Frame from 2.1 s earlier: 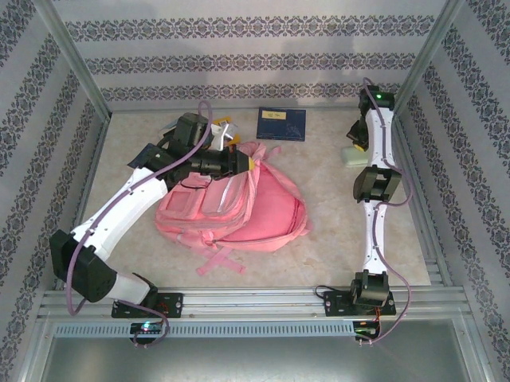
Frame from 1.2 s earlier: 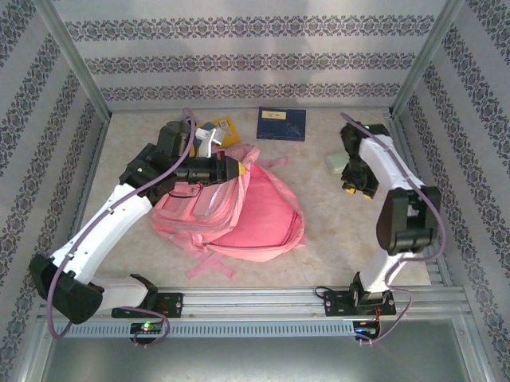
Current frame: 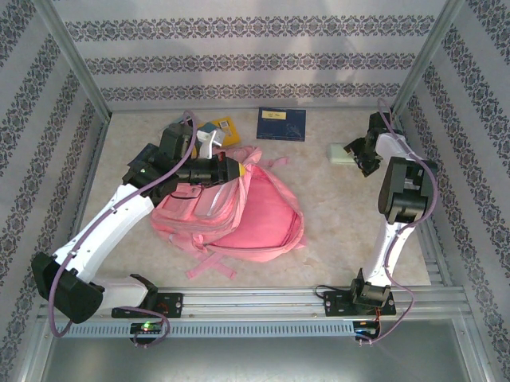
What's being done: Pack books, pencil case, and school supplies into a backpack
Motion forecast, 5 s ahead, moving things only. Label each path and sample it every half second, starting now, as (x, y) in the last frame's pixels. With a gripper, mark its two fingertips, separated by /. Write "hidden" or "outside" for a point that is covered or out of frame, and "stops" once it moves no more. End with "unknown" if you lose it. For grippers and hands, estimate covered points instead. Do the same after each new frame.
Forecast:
pale green pencil case: (352, 154) (354, 158) (355, 153) (355, 153) (347, 173) (338, 194) (329, 215) (329, 215) (326, 213) (327, 208) (327, 177)
robot's left gripper: (239, 161)/(239, 161) (240, 162)/(240, 162) (241, 163)/(241, 163) (242, 163)/(242, 163) (243, 163)/(243, 163) (245, 164)/(246, 164) (242, 162)/(242, 162) (240, 163)/(240, 163) (240, 164)/(240, 163) (241, 162)/(241, 162) (234, 152)/(234, 152)
robot's right gripper: (350, 155)/(361, 171) (350, 194)/(365, 207) (358, 161)/(369, 178) (367, 136)/(374, 146) (369, 140)/(375, 149) (351, 168)/(359, 177) (349, 188)/(364, 205) (336, 207)/(347, 232) (332, 201)/(336, 227) (330, 199)/(334, 219) (340, 158)/(348, 175)

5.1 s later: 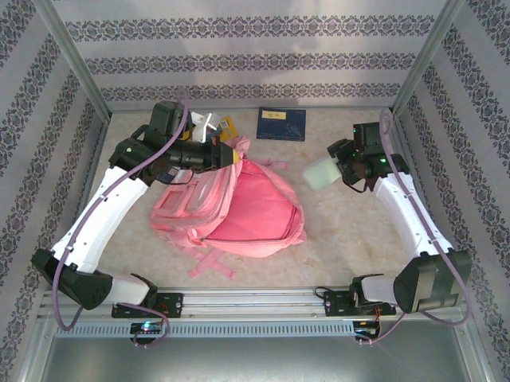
pink backpack: (229, 205) (236, 198) (242, 194) (246, 193) (248, 197) (249, 203) stops
pale green pencil case: (328, 170) (270, 190) hidden hidden hidden hidden hidden hidden hidden hidden hidden
blue and white stapler: hidden hidden hidden hidden hidden (178, 127) hidden (178, 127) (178, 127) (185, 131) (193, 142)
small teal wallet: hidden hidden hidden hidden hidden (206, 134) (206, 134) (206, 134) (206, 134) (212, 136) (218, 138)
yellow book: (210, 137) (210, 137) (210, 137) (210, 137) (210, 137) (210, 137) (210, 137) (210, 137) (210, 137) (217, 137) (223, 138)
robot's left gripper: (232, 149)/(232, 149) (239, 138)/(239, 137) (246, 130)/(246, 130) (249, 128)/(249, 128) (271, 138)/(271, 138) (276, 155)/(289, 149) (178, 129)/(193, 118) (159, 120)/(173, 111) (156, 113)/(169, 103) (168, 127)/(179, 118) (179, 146)/(188, 140)
robot's right gripper: (333, 153)/(342, 169) (263, 168)/(276, 178) (229, 182)/(249, 192) (252, 168)/(273, 177) (298, 174)/(301, 176) (324, 178)/(335, 184) (321, 188)/(335, 194) (314, 196)/(329, 202) (314, 208)/(330, 215) (312, 211)/(329, 218) (313, 217)/(329, 225)

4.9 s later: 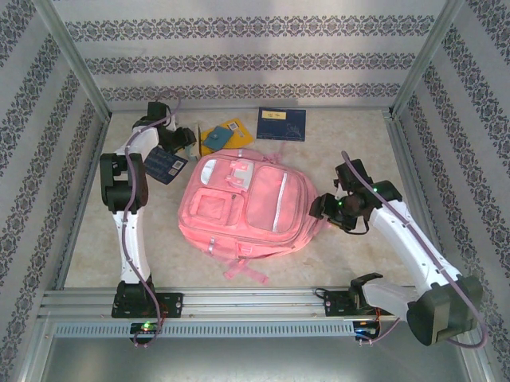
blue and white stapler: (193, 142) (194, 142) (193, 135) (196, 119) (240, 150) (253, 162) (257, 165) (268, 166) (323, 194) (337, 206) (338, 208)
robot's left gripper: (179, 145)/(188, 138) (181, 144)/(186, 140) (180, 136)/(184, 132) (183, 122)/(187, 117) (225, 150)/(229, 146) (240, 160)/(245, 156) (243, 163)/(247, 159) (242, 163)/(251, 157) (264, 179)/(277, 177) (272, 196)/(285, 194) (276, 202)/(288, 200)
robot's right gripper: (313, 215)/(329, 222) (313, 219)/(329, 226) (314, 210)/(331, 217) (315, 195)/(335, 203) (280, 179)/(296, 183) (254, 166)/(272, 171) (252, 163)/(264, 167) (268, 163)/(275, 166) (326, 190)/(335, 195) (333, 203)/(343, 208) (333, 205)/(343, 210)

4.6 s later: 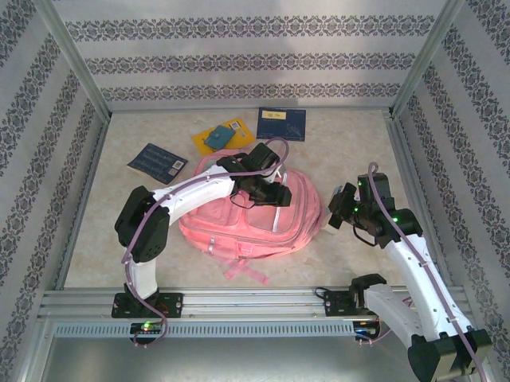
blue and white stapler: (338, 208) (338, 208) (337, 209) (337, 209) (331, 201) (312, 187) (294, 176) hidden hidden (280, 192) (269, 198)
robot's left gripper: (274, 196)/(286, 195) (276, 202)/(288, 200) (274, 204)/(285, 202) (286, 203)/(287, 202) (273, 184)/(274, 184) (256, 167)/(256, 167) (252, 143)/(266, 139) (279, 157)/(296, 155) (281, 158)/(282, 158) (243, 136)/(244, 136) (233, 137)/(233, 137)
robot's right gripper: (333, 204)/(343, 209) (333, 205)/(343, 211) (332, 206)/(342, 211) (332, 206)/(342, 211) (331, 202)/(341, 207) (301, 178)/(305, 184) (281, 172)/(284, 178) (280, 176)/(283, 182) (283, 179)/(287, 184) (284, 188)/(290, 192) (256, 188)/(263, 193)

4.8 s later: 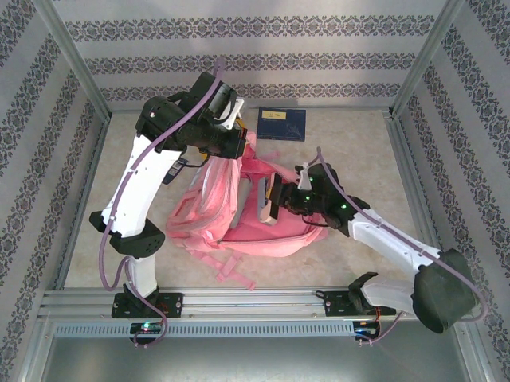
robot's left gripper: (233, 137)/(234, 137) (236, 136)/(236, 136) (238, 133)/(238, 133) (238, 131)/(239, 131) (262, 149)/(263, 149) (273, 174)/(282, 172) (232, 122)/(250, 116) (209, 134)/(226, 133) (207, 135)/(219, 134) (215, 133)/(215, 133) (213, 128)/(214, 128)
robot's right gripper: (267, 196)/(274, 200) (243, 182)/(248, 188) (227, 177)/(238, 187) (242, 167)/(256, 174) (291, 181)/(291, 182) (313, 196)/(314, 197) (319, 199)/(325, 201) (319, 206)/(328, 209) stops

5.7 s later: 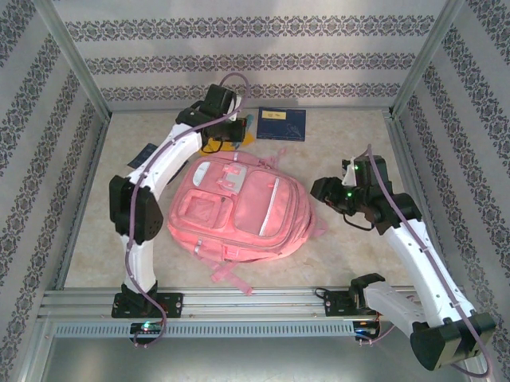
small teal wallet: (242, 131) (257, 134) (265, 132) (267, 133) (271, 134) (277, 140) (300, 174) (323, 207) (328, 218) (326, 212) (314, 200)
robot's left gripper: (235, 125)/(235, 125) (246, 128)/(246, 127) (251, 122)/(251, 122) (249, 124)/(249, 123) (252, 125)/(252, 124) (253, 128)/(253, 128) (250, 150)/(255, 141) (261, 190)/(271, 186) (270, 199)/(276, 197) (270, 189)/(270, 189) (261, 180)/(261, 180)
robot's right gripper: (311, 190)/(321, 196) (299, 156)/(309, 170) (289, 136)/(293, 154) (280, 123)/(277, 142) (276, 122)/(271, 136) (276, 134)/(275, 137) (309, 155)/(309, 157) (326, 205)/(328, 207) (328, 216)/(330, 217) (328, 208)/(330, 209) (305, 193)/(306, 195)

